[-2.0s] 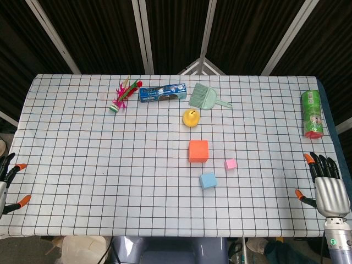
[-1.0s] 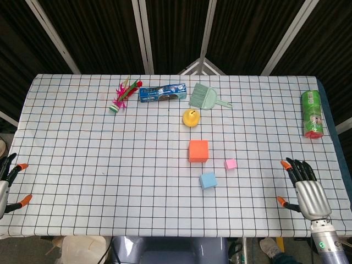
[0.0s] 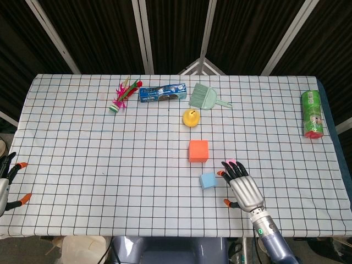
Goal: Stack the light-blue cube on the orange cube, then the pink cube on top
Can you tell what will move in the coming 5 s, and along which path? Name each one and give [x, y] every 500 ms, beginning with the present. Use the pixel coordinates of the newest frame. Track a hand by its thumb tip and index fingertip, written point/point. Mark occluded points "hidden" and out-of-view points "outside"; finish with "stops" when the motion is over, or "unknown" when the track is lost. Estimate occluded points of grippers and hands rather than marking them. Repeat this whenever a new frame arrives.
light-blue cube: [208, 180] [208, 180] [208, 181] [207, 181] [207, 181] [207, 179] [208, 175] [200, 161] [197, 149] [197, 143] [197, 141]
right robot hand: [224, 200]/[218, 173] [217, 197]/[210, 172] [211, 194]/[204, 170] [208, 192]/[203, 172] [207, 190]/[202, 173] [206, 187]/[202, 171] [207, 183]/[202, 167] [199, 169]/[193, 152] [196, 158]/[190, 142] [195, 151]/[191, 135] [195, 149]/[191, 134]

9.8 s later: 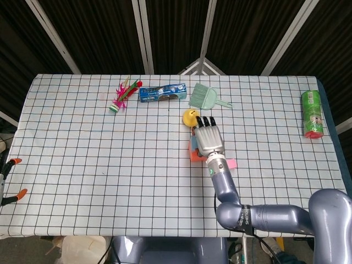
light-blue cube: [199, 143] [198, 145] [196, 146] [196, 145] [194, 149] [194, 148] [195, 147] [195, 147] stops
right robot hand: [197, 151]/[193, 135] [198, 153]/[193, 137] [195, 154]/[191, 138] [195, 154]/[191, 138] [194, 157]/[188, 141] [196, 156]/[188, 140] [197, 155]/[188, 140] [198, 154]/[189, 139] [200, 154]/[191, 139] stops

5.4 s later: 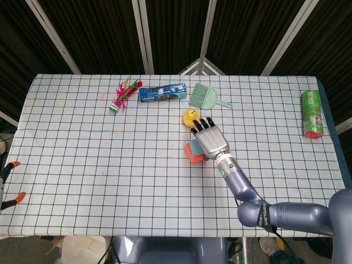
pink cube: hidden hidden [230, 164] [230, 164] [230, 164] [230, 164] [230, 164] [230, 164] [231, 161] [232, 155] [229, 138]
right robot hand: [203, 156]/[191, 131] [226, 157]/[217, 130] [243, 164]/[237, 139] [237, 172]/[231, 151] [234, 173]/[229, 155] [231, 171]/[228, 156] [230, 169]/[227, 157] [230, 168]/[227, 158] [231, 166]/[228, 156] [232, 159]/[230, 150] [229, 143]/[226, 133]

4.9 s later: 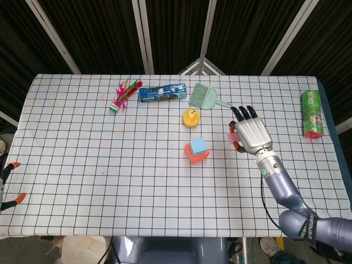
pink cube: [234, 137] [207, 141] [193, 143] [193, 142] [196, 143] stops
right robot hand: [235, 142]/[232, 132] [208, 146]/[202, 135] [194, 148]/[188, 137] [194, 147]/[188, 137] [197, 148]/[191, 137] stops

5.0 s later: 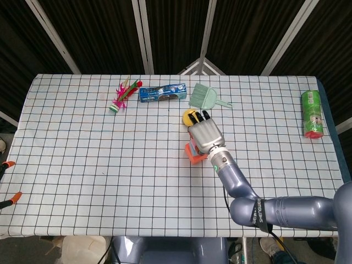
right robot hand: [197, 147]/[191, 137] [197, 147]/[191, 137] [197, 147]/[192, 137] [198, 148]/[192, 137] [199, 149]/[193, 138] [200, 149]/[193, 138] [200, 150]/[193, 138] [201, 150]/[193, 137] stops

